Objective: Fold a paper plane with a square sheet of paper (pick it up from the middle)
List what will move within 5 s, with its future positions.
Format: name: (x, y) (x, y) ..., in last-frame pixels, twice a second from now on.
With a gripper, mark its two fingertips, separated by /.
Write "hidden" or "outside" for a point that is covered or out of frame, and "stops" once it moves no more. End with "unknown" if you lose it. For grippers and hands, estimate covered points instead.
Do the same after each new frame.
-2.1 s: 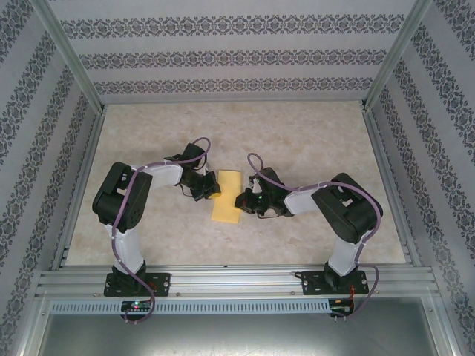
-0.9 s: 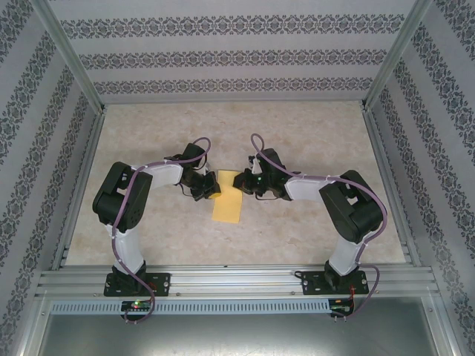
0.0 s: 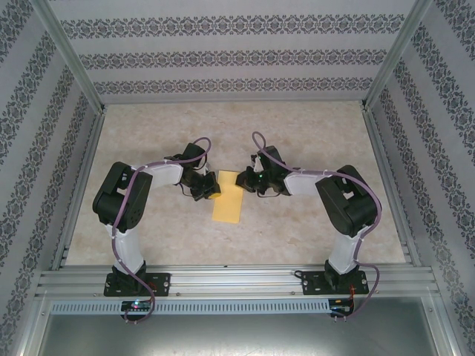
robot's right gripper: (236, 184)/(237, 184) (239, 188)/(240, 189) (236, 173)/(237, 174) (238, 181)/(239, 182) (239, 175)/(240, 176) (239, 173)/(240, 173) (239, 176)/(240, 176) (230, 180)/(231, 181) (231, 206)/(233, 207) (229, 208)/(230, 208) (230, 218)/(232, 218)

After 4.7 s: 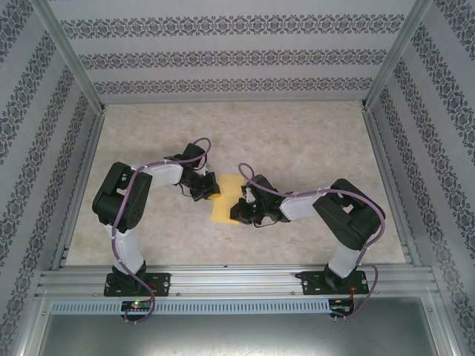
robot's left gripper: (219, 196)/(219, 196) (219, 196)/(219, 196) (219, 196)/(219, 196) (219, 196)/(219, 196) (219, 196)/(219, 196) (219, 196)/(219, 196) (219, 196)/(219, 196) (212, 188)/(217, 185) (209, 193)/(215, 190) (210, 195)/(216, 192) (211, 197)/(218, 194)
robot's right gripper: (230, 218)/(231, 218) (229, 221)/(231, 221) (230, 199)/(231, 199) (232, 175)/(234, 176) (237, 178)/(238, 179) (237, 175)/(239, 176) (239, 177)/(241, 179) (237, 185)/(247, 189) (234, 200)/(242, 203) stops

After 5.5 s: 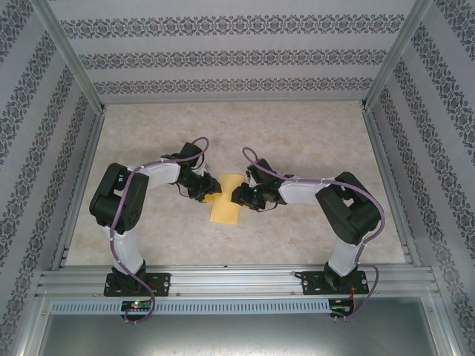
robot's left gripper: (215, 199)/(221, 195) (217, 198)/(222, 195) (221, 195)/(222, 194) (222, 193)/(222, 193) (222, 192)/(223, 191) (222, 191)/(223, 191) (220, 193)/(222, 191) (206, 192)/(213, 188) (213, 207)/(216, 205) (215, 213)/(218, 212) (215, 214)/(218, 213)
robot's right gripper: (233, 201)/(240, 204) (233, 201)/(240, 204) (233, 200)/(240, 204) (223, 205)/(236, 201) (206, 216)/(220, 205) (213, 215)/(222, 208) (222, 210)/(223, 209) (228, 208)/(229, 208) (234, 203)/(234, 203) (237, 203)/(237, 203) (237, 199)/(237, 199)

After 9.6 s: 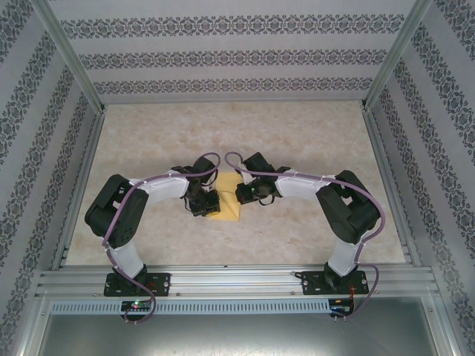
robot's left gripper: (215, 214)/(217, 213) (214, 214)/(216, 213) (214, 213)/(216, 213) (211, 208)/(215, 207) (209, 202)/(213, 201) (208, 204)/(211, 202) (208, 203)/(211, 202) (214, 207)/(217, 206) (214, 212)/(216, 211) stops

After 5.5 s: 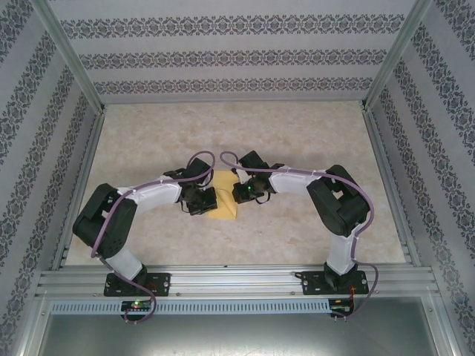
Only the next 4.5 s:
robot's left gripper: (213, 209)/(214, 209) (224, 197)/(224, 197) (225, 199)/(226, 199) stops
robot's right gripper: (236, 198)/(237, 198) (236, 198)/(237, 198) (236, 198)/(237, 198) (236, 198)/(237, 198) (238, 187)/(244, 186) (227, 205)/(227, 205) (225, 211)/(226, 211) (230, 211)/(231, 211) (230, 212)/(231, 212) (226, 210)/(227, 210)

